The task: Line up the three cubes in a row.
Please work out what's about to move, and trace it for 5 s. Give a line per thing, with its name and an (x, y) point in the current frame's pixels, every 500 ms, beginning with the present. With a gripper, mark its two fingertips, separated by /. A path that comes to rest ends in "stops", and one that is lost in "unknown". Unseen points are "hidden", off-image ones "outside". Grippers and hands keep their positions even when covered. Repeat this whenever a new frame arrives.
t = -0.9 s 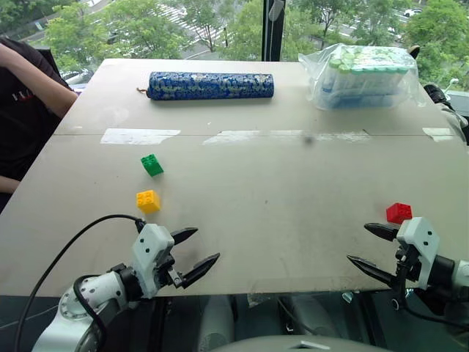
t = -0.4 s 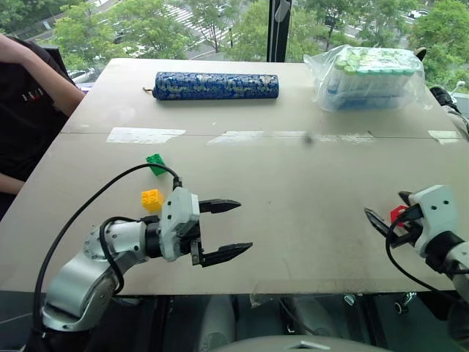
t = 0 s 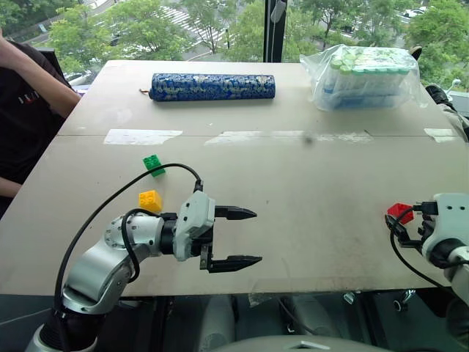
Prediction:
red cube: (400, 213) (401, 214) (371, 203) (336, 191) (308, 183) (307, 186) stops
left gripper: (257, 215)/(262, 258) (254, 218)/(260, 261) (244, 217)/(254, 258) (233, 215)/(247, 254) (223, 213)/(241, 250) (220, 214)/(239, 248) (153, 195)/(186, 200) (139, 191)/(167, 189) (136, 182)/(166, 177) (140, 153)/(168, 151) (148, 155)/(177, 155)
right gripper: (418, 206)/(385, 215) (411, 207)/(389, 210) (374, 196)/(361, 203) (333, 184)/(328, 196) (298, 176)/(300, 192) (296, 172)/(299, 198) (295, 167)/(296, 207) (300, 179)/(300, 223) (303, 178)/(301, 223) (304, 177)/(301, 222) (310, 173)/(306, 217)

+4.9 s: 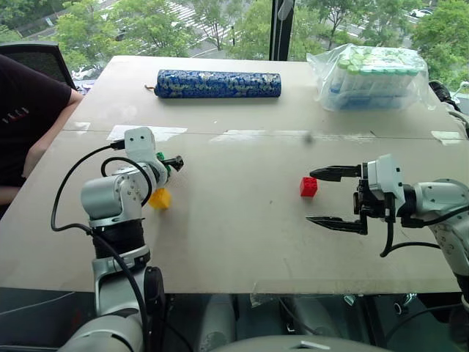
green cube: (160, 163) (155, 149) (272, 177) (273, 181) (275, 185) (271, 189) (273, 189) stops
yellow cube: (159, 198) (159, 197) hidden hidden (163, 195) (158, 199) (161, 196) (164, 191) (196, 189) (222, 188) (233, 186)
left gripper: (149, 156)/(180, 157) (145, 150)/(165, 147) (270, 169)/(280, 186) (272, 172)/(280, 190) (273, 176)/(279, 194) (253, 167)/(259, 193) (182, 182)/(206, 189) (152, 189)/(178, 187) (190, 183)/(202, 192) (221, 178)/(226, 195) (233, 175)/(235, 192)
right gripper: (309, 173)/(306, 218) (314, 172)/(309, 216) (352, 184)/(335, 217) (357, 186)/(339, 219) (362, 187)/(342, 220) (353, 183)/(334, 218) (322, 180)/(312, 220) (310, 182)/(304, 223) (322, 182)/(312, 222) (332, 183)/(317, 222) (336, 186)/(318, 225)

